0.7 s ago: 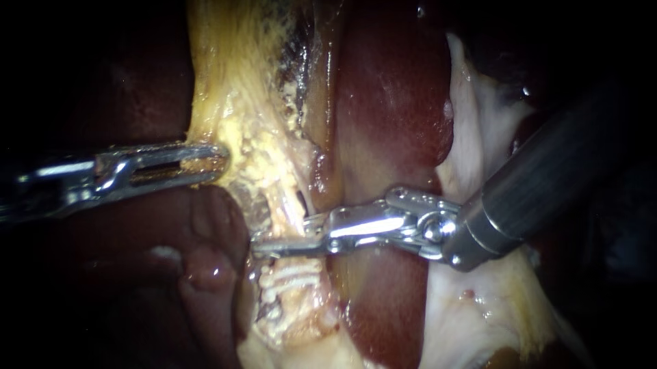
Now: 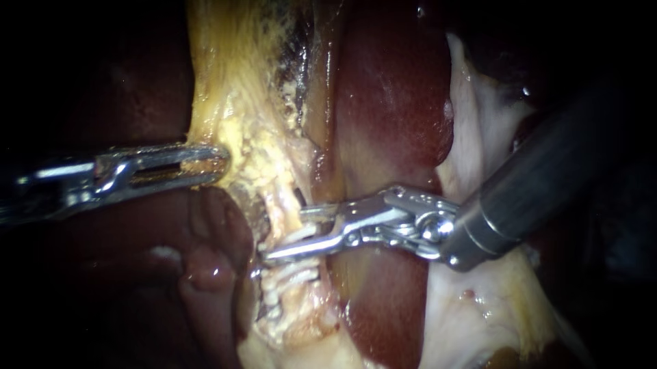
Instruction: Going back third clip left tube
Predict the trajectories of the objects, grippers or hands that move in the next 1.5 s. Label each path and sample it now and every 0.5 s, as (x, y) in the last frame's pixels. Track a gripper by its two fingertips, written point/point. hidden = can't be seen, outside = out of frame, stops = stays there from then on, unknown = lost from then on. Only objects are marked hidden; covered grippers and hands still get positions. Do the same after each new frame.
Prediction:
white surgical clip: (286, 239) (280, 235) (291, 232) (301, 230)
yellowish gallbladder with tubes: (265, 145) (265, 145) (278, 143) (292, 142)
left gripper: (227, 154)/(226, 176) (227, 154)/(226, 177) (255, 150)/(254, 172) (283, 145)/(282, 167)
right gripper: (273, 213)/(261, 257) (326, 213)/(335, 269) (349, 196)/(359, 259) (372, 180)/(384, 249)

